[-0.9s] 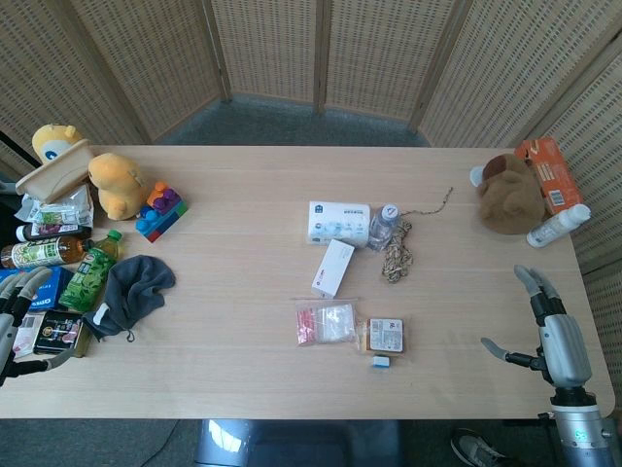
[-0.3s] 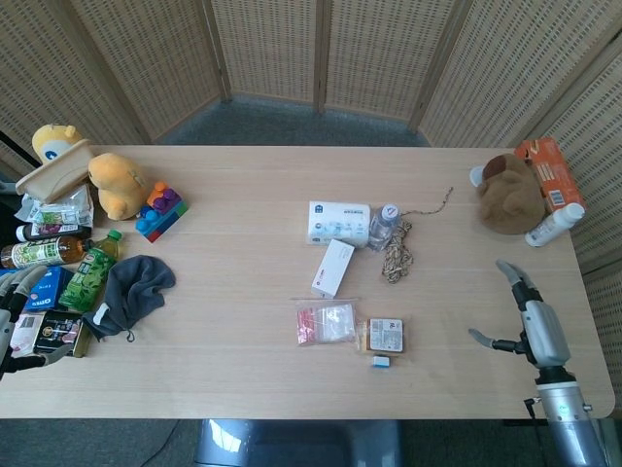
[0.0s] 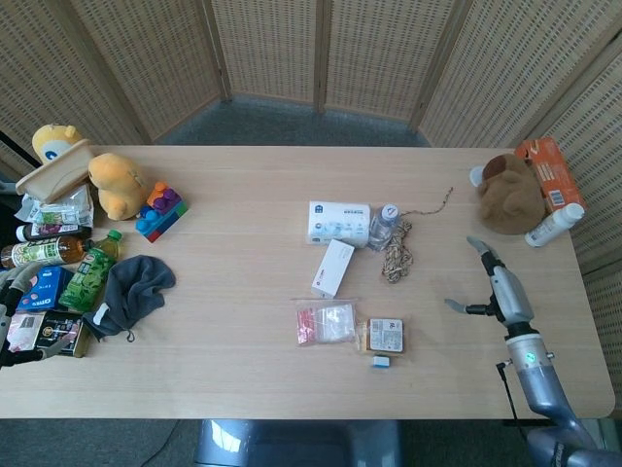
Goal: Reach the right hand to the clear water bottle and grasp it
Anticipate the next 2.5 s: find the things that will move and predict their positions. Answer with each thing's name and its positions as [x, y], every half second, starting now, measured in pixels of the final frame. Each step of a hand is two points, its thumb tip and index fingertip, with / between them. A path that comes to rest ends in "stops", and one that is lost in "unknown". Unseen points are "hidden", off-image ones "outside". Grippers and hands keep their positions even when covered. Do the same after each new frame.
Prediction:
clear water bottle: [383, 228] [383, 228] [383, 228] [383, 239] [386, 240] [391, 232]
right robot hand: [445, 301]/[467, 238] [412, 262]/[436, 210] [378, 247]/[397, 196] [370, 241]/[391, 207] [369, 233]/[391, 209] [374, 226]/[396, 200]

